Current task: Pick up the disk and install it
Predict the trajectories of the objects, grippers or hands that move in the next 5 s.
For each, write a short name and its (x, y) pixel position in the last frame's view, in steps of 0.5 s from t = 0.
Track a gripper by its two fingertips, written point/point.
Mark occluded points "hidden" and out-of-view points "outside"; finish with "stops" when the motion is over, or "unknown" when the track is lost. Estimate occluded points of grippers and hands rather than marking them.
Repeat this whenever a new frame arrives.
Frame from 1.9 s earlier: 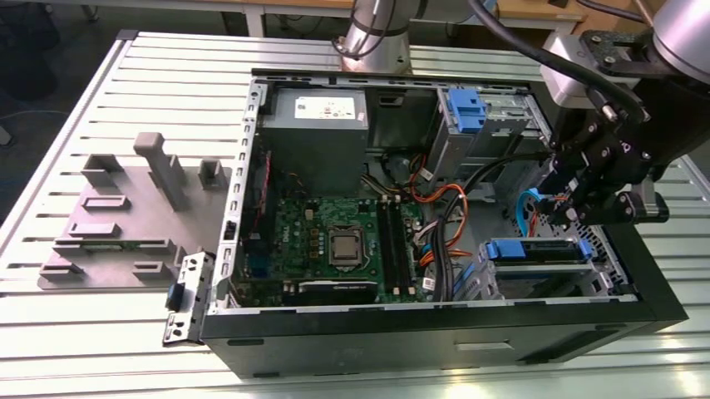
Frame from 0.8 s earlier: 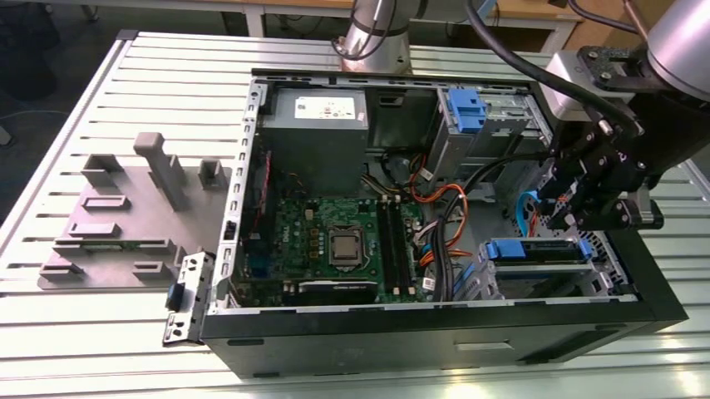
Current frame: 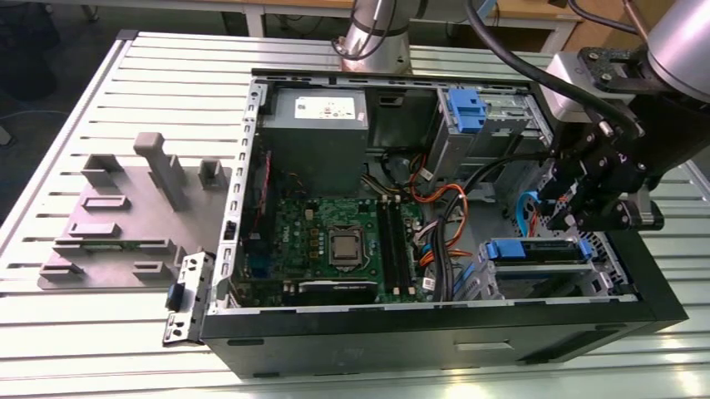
gripper: (557, 198)/(568, 224) (559, 204)/(566, 219) (562, 209)/(564, 214) (562, 210)/(564, 215) (563, 212)/(565, 217) (565, 217)/(567, 222) (566, 222)/(568, 227) stops

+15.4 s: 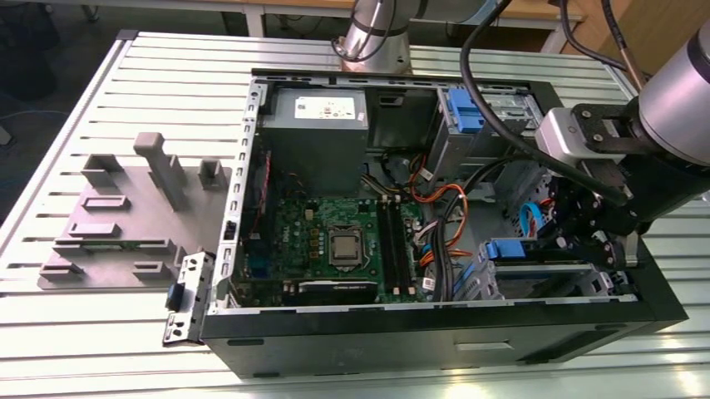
gripper: (560, 238)/(562, 243) (559, 236)/(562, 245) (558, 232)/(564, 249) (558, 232)/(564, 249) (561, 228)/(568, 245) (566, 222)/(573, 239) (568, 220)/(574, 237) (573, 220)/(580, 237) (578, 219)/(585, 237) (575, 220)/(582, 237) (571, 220)/(578, 237)

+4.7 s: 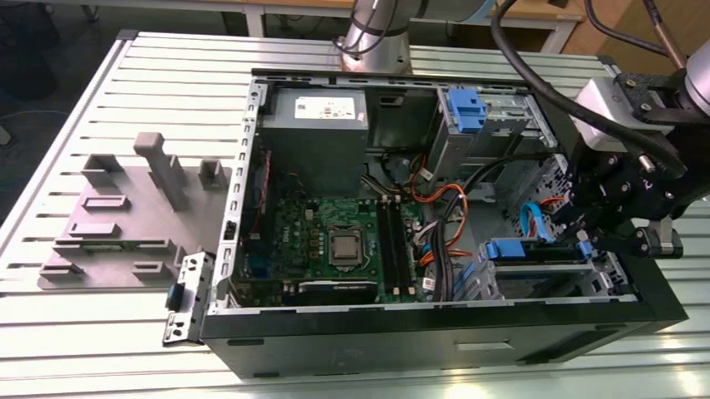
gripper: (572, 220)/(578, 237) (571, 220)/(578, 237) (574, 220)/(581, 237) (574, 220)/(581, 237) (574, 220)/(581, 237) (576, 218)/(583, 235) (576, 216)/(583, 233) (575, 214)/(582, 231) (574, 211)/(580, 228) (572, 207)/(578, 224) (569, 202)/(575, 219)

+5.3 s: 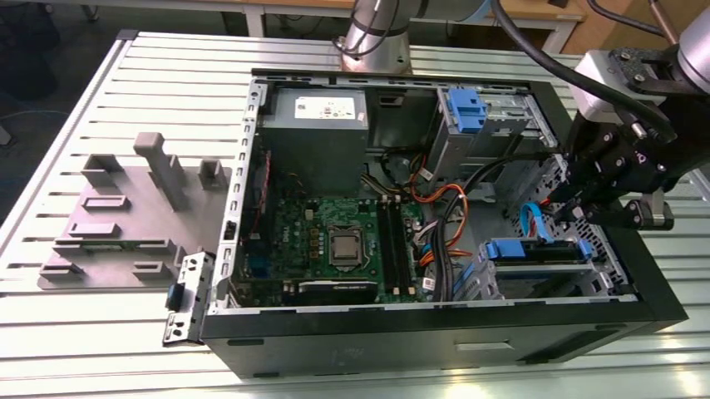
gripper: (567, 199)/(573, 215) (564, 192)/(570, 208) (560, 186)/(566, 202) (557, 180)/(563, 196) (554, 174)/(560, 189) (554, 173)/(560, 188) (558, 174)/(564, 189) (563, 176)/(569, 191) (567, 179)/(573, 194) stops

